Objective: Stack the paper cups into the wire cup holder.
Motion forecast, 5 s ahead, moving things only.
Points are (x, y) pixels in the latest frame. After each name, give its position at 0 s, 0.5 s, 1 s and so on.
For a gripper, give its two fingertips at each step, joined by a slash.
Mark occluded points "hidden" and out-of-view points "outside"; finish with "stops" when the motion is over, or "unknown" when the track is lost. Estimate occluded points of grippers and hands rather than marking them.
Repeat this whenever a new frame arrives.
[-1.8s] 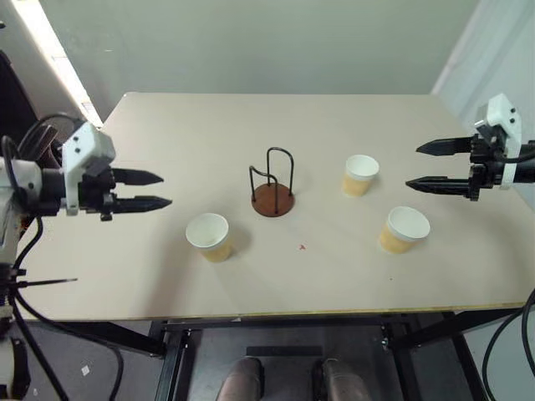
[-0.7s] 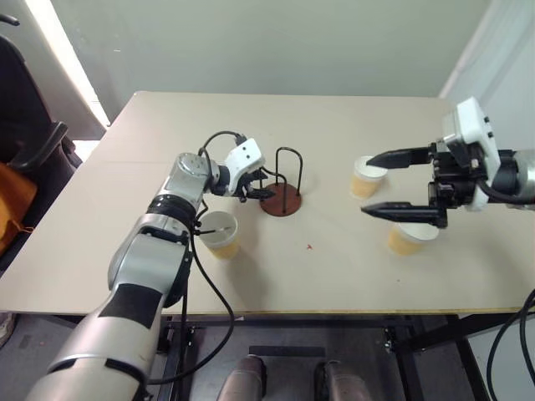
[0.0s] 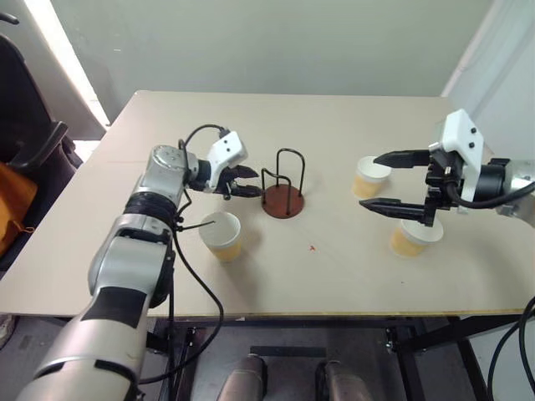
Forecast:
wire cup holder with wooden base: (283, 186) (284, 188) (310, 203) (325, 227) (324, 235) (322, 235) (326, 236) (324, 235) (321, 234) stops
yellow and white paper cup: (416, 233) (416, 233) (417, 233) (417, 232) (418, 232) (415, 231) (420, 233) (417, 232) (381, 210) (336, 185) (331, 204)
left gripper: (258, 175)/(265, 192) (270, 178)/(272, 187) (297, 193)/(298, 197) (312, 215)/(312, 220) (317, 224)/(315, 230) (301, 210)/(298, 244) (313, 139)/(311, 188) (316, 167)/(313, 214) (301, 174)/(300, 217) (279, 168)/(280, 208) (276, 170)/(279, 210)
right gripper: (373, 160)/(359, 202) (375, 161)/(361, 202) (390, 179)/(378, 219) (408, 198)/(400, 240) (412, 206)/(405, 249) (424, 203)/(413, 240) (419, 208)/(406, 240) (409, 221)/(400, 241) (380, 206)/(375, 220) (346, 184)/(343, 195) (334, 205)/(337, 213)

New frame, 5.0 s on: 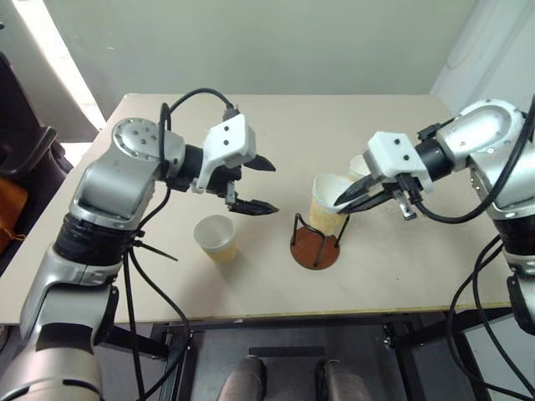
yellow and white paper cup: (331, 204) (316, 231) stops
yellow and white paper cup: (364, 175) (360, 175) (361, 175) (353, 177) (339, 182) (324, 187) (329, 201) (319, 218) (314, 227) stops
yellow and white paper cup: (216, 239) (214, 238) (213, 239) (213, 239) (213, 239) (212, 238) (211, 240) (210, 240) (209, 240) (209, 240) (220, 229)
left gripper: (276, 170)/(279, 210) (271, 145)/(283, 179) (274, 146)/(289, 178) (276, 153)/(288, 185) (277, 162)/(283, 199) (278, 171)/(278, 213) (264, 179)/(262, 221) (243, 186)/(240, 228) (227, 201)/(220, 242) (219, 227)/(210, 256) (222, 240)/(220, 244)
right gripper: (334, 205)/(337, 213) (359, 132)/(357, 170) (358, 153)/(353, 182) (353, 168)/(347, 191) (344, 179)/(338, 198) (336, 190)/(329, 205) (337, 206)/(332, 219) (323, 184)/(330, 217) (309, 170)/(317, 214) (301, 169)/(299, 213) (318, 174)/(315, 220)

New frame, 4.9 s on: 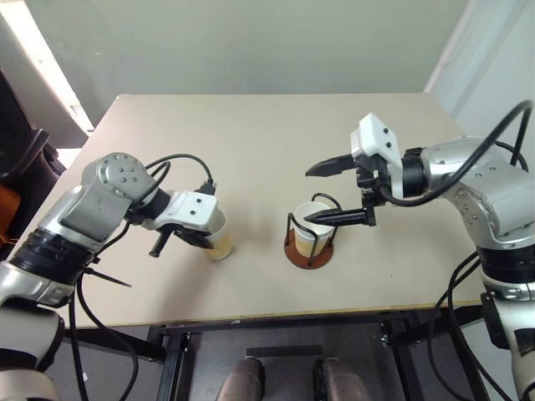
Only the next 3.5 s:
wire cup holder with wooden base: (311, 233) (316, 235) (320, 237) (325, 239) (327, 240) (326, 239) (326, 240) (329, 244)
yellow and white paper cup: (313, 232) (318, 234) (322, 236) (329, 238) (330, 239) (330, 238) (330, 239) (333, 243)
yellow and white paper cup: (313, 227) (319, 229) (324, 231) (330, 233) (332, 234) (331, 233) (332, 234) (334, 238)
yellow and white paper cup: (211, 233) (256, 211) (301, 189) (329, 193) (338, 213) (333, 228) (333, 228) (336, 232)
left gripper: (214, 245)/(212, 248) (253, 221)/(253, 228) (293, 198)/(294, 207) (318, 200)/(318, 211) (333, 208)/(321, 223) (340, 172)/(317, 203) (339, 122)/(328, 165) outside
right gripper: (305, 174)/(303, 219) (367, 176)/(359, 224) (429, 179)/(415, 230) (459, 183)/(440, 233) (462, 188)/(441, 236) (466, 178)/(443, 222) (465, 143)/(439, 181) (458, 112)/(429, 145)

